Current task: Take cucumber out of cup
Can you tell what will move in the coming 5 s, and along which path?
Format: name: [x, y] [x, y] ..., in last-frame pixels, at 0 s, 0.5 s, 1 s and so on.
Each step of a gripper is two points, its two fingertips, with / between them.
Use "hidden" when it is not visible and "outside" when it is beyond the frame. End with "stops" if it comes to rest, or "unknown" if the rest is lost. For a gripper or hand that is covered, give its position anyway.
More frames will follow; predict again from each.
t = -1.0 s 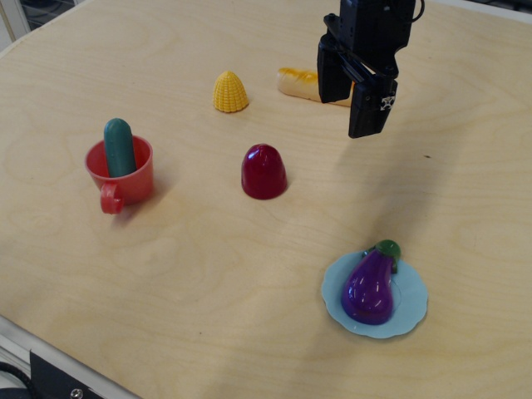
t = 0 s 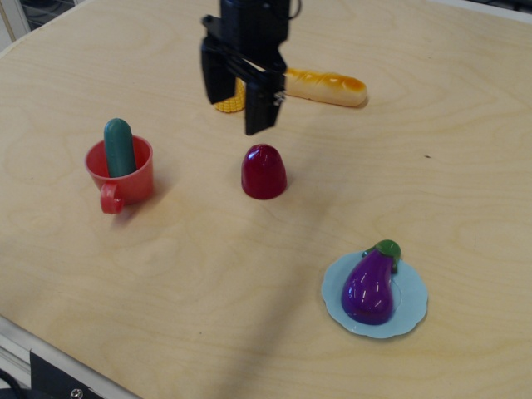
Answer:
green toy cucumber: [121, 155] [121, 155] [121, 155] [121, 155] [121, 155] [120, 155] [118, 155] [158, 119] [197, 83] [274, 103] [318, 138]
black robot gripper: [218, 101]/[256, 132] [115, 103]/[170, 128] [34, 115]/[100, 129] [56, 132]/[117, 145] [76, 142]/[134, 155] [92, 141]/[128, 148] [96, 140]/[123, 146] [134, 98]/[161, 107] [173, 57]/[199, 67] [251, 78]/[277, 87] [299, 112]/[323, 123]

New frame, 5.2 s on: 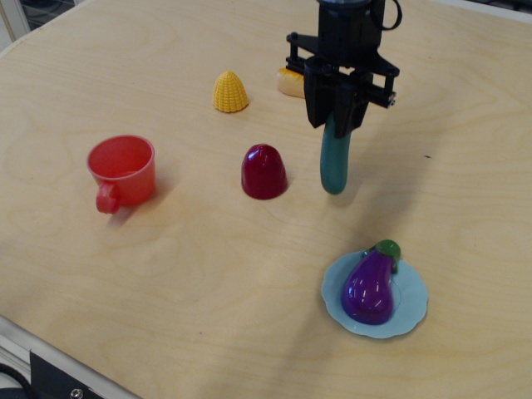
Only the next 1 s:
green toy cucumber: [335, 152] [333, 169] [332, 180]
black robot gripper: [318, 126]/[342, 137] [315, 137]/[337, 148] [307, 138]/[339, 154]

